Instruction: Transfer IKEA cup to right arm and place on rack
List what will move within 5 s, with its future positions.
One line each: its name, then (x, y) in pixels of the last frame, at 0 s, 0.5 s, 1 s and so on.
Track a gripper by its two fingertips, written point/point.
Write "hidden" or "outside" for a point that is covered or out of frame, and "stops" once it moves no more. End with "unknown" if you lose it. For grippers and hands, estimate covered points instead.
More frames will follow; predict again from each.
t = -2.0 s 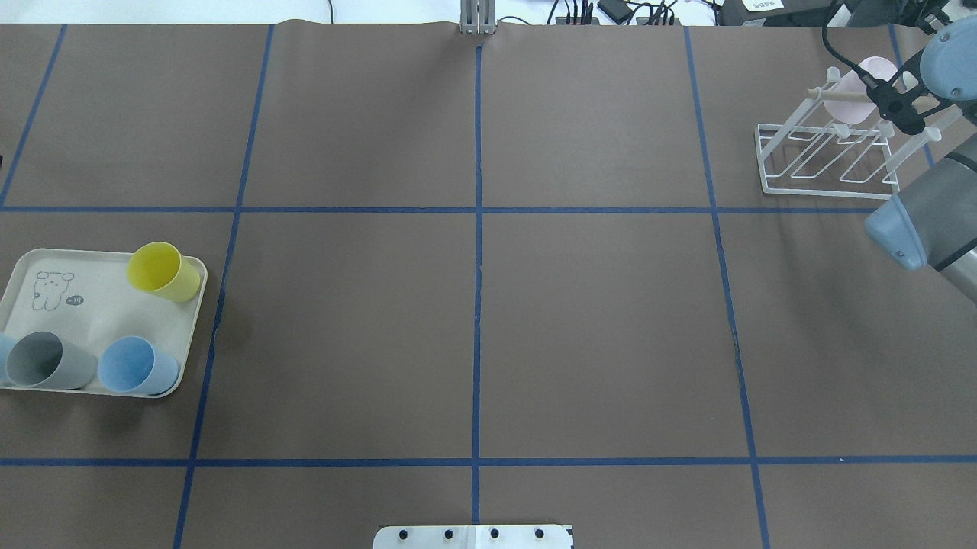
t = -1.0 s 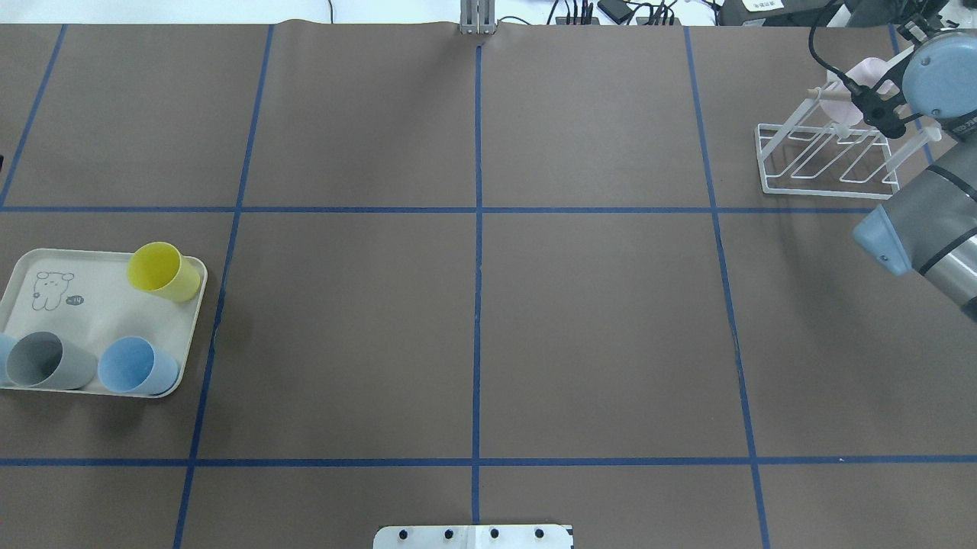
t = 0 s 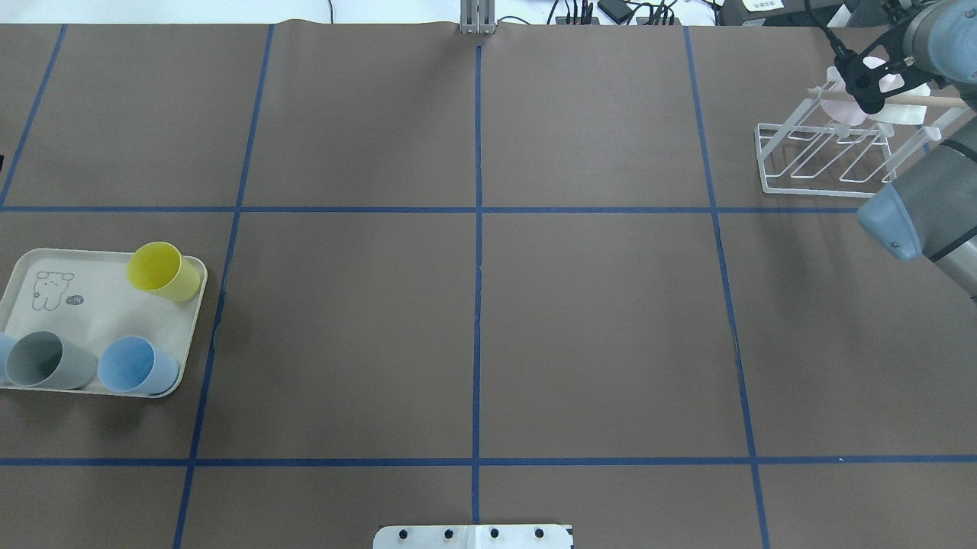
yellow cup: (163, 271) (163, 271) (163, 271) (163, 271) (163, 271) (165, 271) (170, 270) (169, 261) (195, 233) (259, 201) (372, 224)
robot's left gripper: outside/(0, 163) outside/(3, 157) outside/(37, 177) (48, 208)/(104, 219) (99, 246)/(151, 253) (129, 258)/(156, 260) (141, 259)/(153, 261) (144, 255)/(145, 255) (140, 225)/(142, 225) (227, 196)/(228, 196) (356, 224)/(357, 224)
robot's right gripper: (914, 63)/(885, 11) (847, 97)/(853, 28) (746, 161)/(774, 101) (677, 202)/(706, 148) (667, 208)/(696, 154) (667, 208)/(696, 155) (667, 208)/(696, 155) (663, 210)/(692, 156) (630, 231)/(654, 175) (586, 262)/(603, 202) (506, 288)/(523, 226)

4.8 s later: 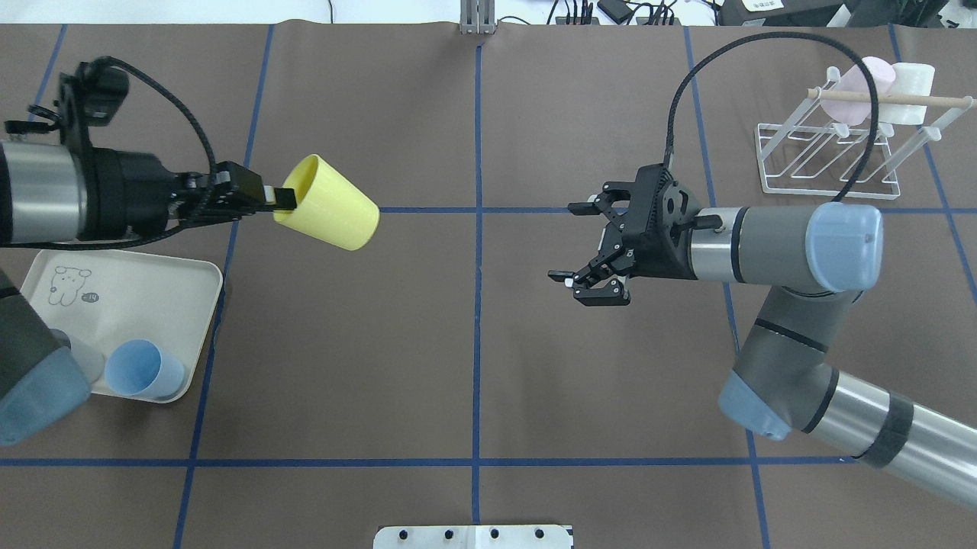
yellow cup: (327, 203) (422, 246) (443, 259) (449, 263) (455, 266) (461, 267) (464, 262) (484, 232) (536, 161) (638, 70) (779, 12)
robot's left gripper: (298, 202)/(298, 201) (395, 247)/(396, 246) (410, 256)/(411, 255) (422, 261)/(423, 260) (427, 266)/(428, 265) (427, 265)/(428, 265) (405, 262)/(435, 247) (338, 238)/(385, 223) (184, 194)/(245, 203) (13, 147)/(78, 179) outside/(36, 180)
robot's right gripper: (548, 275)/(565, 214) (476, 302)/(494, 239) (459, 316)/(479, 251) (458, 317)/(478, 251) (456, 312)/(474, 255) (459, 305)/(474, 258) (461, 303)/(476, 256) (478, 270)/(496, 228) (532, 198)/(556, 158) (636, 110)/(659, 63) (794, 30)/outside

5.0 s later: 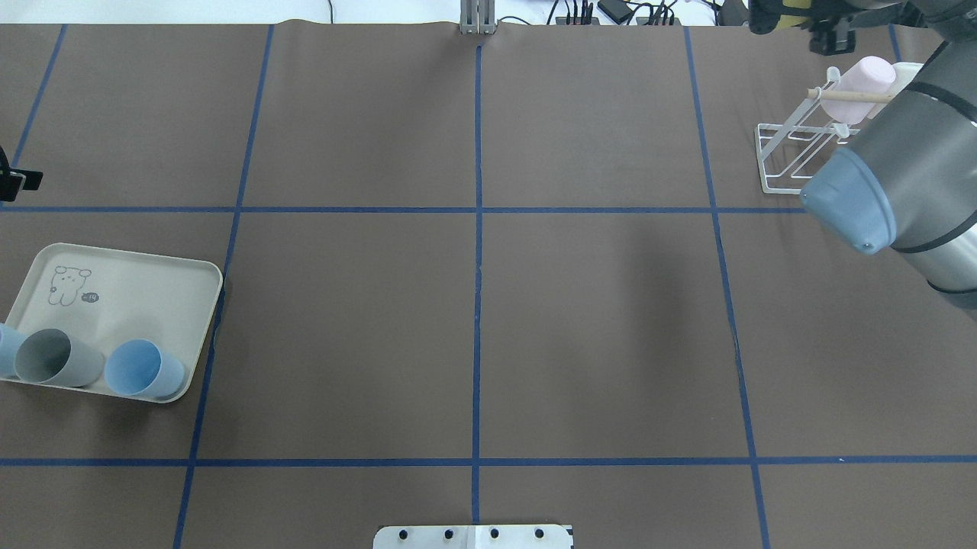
yellow cup: (794, 8) (829, 17) (863, 27) (860, 35) (852, 51) (840, 63) (826, 79) (820, 84) (813, 88) stops
robot's left gripper: outside/(36, 180) outside/(35, 180) outside/(36, 180) outside/(37, 181) outside/(39, 182) outside/(41, 181) outside/(42, 181) outside/(42, 181) outside/(42, 181) outside/(44, 183) outside
robot's right gripper: (808, 24)/outside (895, 2)/outside (904, 23)/outside (901, 29)/outside (896, 45)/(873, 9) (885, 56)/(861, 21) (874, 62)/(849, 28) (873, 66)/(843, 27) (858, 59)/(826, 9) (785, 80)/(780, 16) (690, 118)/(720, 54)

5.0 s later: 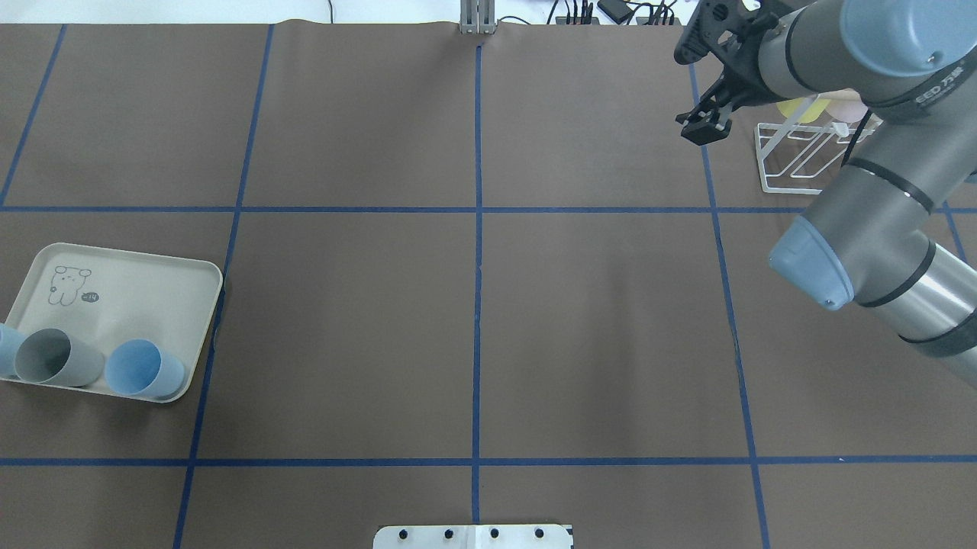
pale blue cup: (0, 351) (0, 351) (0, 351) (0, 351) (0, 351) (0, 351) (0, 351) (0, 351) (0, 348) (2, 325) (27, 280)
robot's right gripper: (679, 123)/(710, 62) (582, 172)/(624, 120) (553, 192)/(596, 140) (552, 193)/(595, 141) (554, 192)/(597, 139) (555, 191)/(598, 139) (555, 191)/(598, 139) (555, 192)/(598, 139) (556, 193)/(599, 140) (553, 192)/(596, 140) (535, 209)/(576, 156)

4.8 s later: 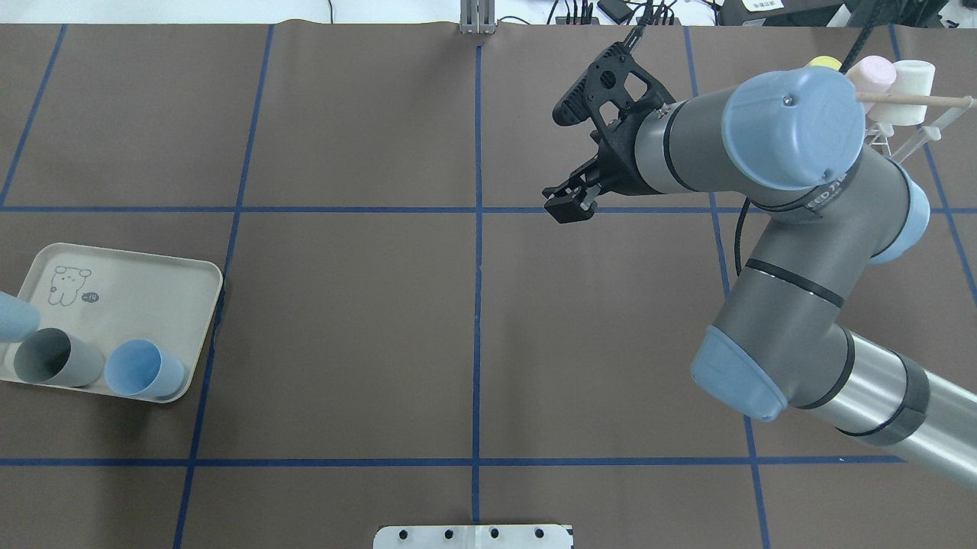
pale blue cup: (3, 313) (54, 244) (104, 175) (256, 209) (356, 244) (382, 266) (391, 277) (395, 282) (398, 285) stops
robot's left gripper: outside outside (52, 158)/(53, 158) (215, 192)/(216, 192) (315, 235)/(316, 235) (342, 258)/(343, 257) (349, 270)/(350, 269) (356, 275)/(357, 275) stops
robot's right gripper: (549, 197)/(592, 144) (505, 228)/(543, 173) (446, 288)/(476, 228) (411, 322)/(442, 258) (402, 330)/(434, 264) (399, 332)/(431, 264) (397, 331)/(429, 263) (398, 331)/(430, 263) (399, 328)/(428, 266) (401, 323)/(425, 272) (415, 328)/(437, 282)

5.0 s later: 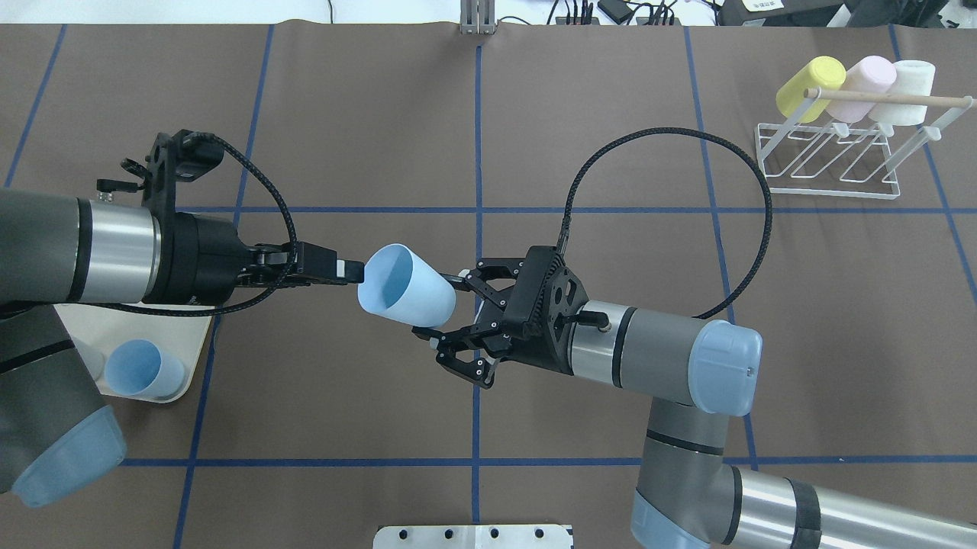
pale blue cup: (406, 287) (423, 280) (466, 239) (571, 176) (736, 121) (902, 66) (957, 92) (929, 107) (910, 106) (900, 105) (894, 112)
robot's left gripper: (352, 273)/(359, 272) (306, 258)/(349, 250) (198, 231)/(247, 235) outside/(48, 216) outside outside stops
robot's right gripper: (417, 329)/(438, 283) (431, 330)/(452, 286) (467, 279)/(491, 239) (567, 209)/(589, 166) (726, 131)/(739, 78) (939, 83)/(933, 29) outside outside outside/(963, 68) (966, 112)/(951, 69) (961, 118)/(945, 76)

